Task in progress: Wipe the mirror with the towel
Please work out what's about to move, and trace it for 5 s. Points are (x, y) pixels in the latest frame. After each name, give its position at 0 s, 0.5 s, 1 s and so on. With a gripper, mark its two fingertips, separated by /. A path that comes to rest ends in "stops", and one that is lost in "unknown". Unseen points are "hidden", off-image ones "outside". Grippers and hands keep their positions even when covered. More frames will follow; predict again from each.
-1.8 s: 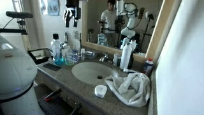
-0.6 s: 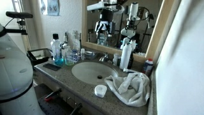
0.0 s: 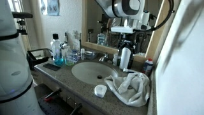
white towel: (130, 88) (130, 89) (130, 89) (130, 89) (130, 90) (130, 91) (126, 79) (118, 57) (112, 40) (112, 27) (111, 15)
gripper: (131, 60)/(120, 56) (139, 74)/(128, 69) (140, 83)/(129, 78) (137, 85)/(132, 82) (135, 84)/(134, 83) (135, 83)/(134, 82) (129, 65)/(128, 64) (120, 41)/(120, 40) (109, 23)/(108, 23) (106, 8)/(105, 8) outside

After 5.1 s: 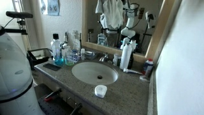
white towel: (111, 11) (117, 11) (117, 11) (116, 13) (113, 14) (111, 16) (118, 19) (124, 20) (124, 20) (120, 18) (113, 16)
gripper: outside outside outside outside (108, 3)/(107, 3) (111, 5)/(109, 4) (119, 7)/(118, 7) (127, 7)/(126, 7) (127, 7)/(125, 7) (121, 6)/(120, 6) (111, 4)/(109, 4)

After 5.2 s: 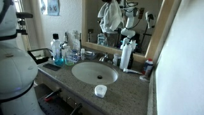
white towel: (110, 16) (112, 15) (120, 15) (128, 16) (131, 17) (127, 16) (116, 14) (116, 14) (117, 14) (119, 14) (125, 14)
gripper: (110, 4)/(109, 4) (112, 4)/(111, 4) (121, 0)/(120, 0) (135, 0)/(134, 0) (135, 0)/(133, 0) (128, 0)/(126, 1) (113, 1)/(111, 1) (109, 2)/(108, 2) (112, 2)/(111, 2) (122, 0)/(121, 0) outside

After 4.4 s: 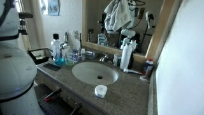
white towel: (118, 14) (124, 14) (130, 14) (135, 14) (139, 17) (142, 29) (141, 53) (138, 76) (135, 84) (135, 88) (135, 88)
gripper: (120, 1)/(119, 0) outside outside outside outside (151, 5)/(149, 5) (146, 33)/(145, 32) (143, 57)/(143, 56) (141, 70)/(140, 69) (144, 69)/(141, 63) (139, 53)/(134, 47)

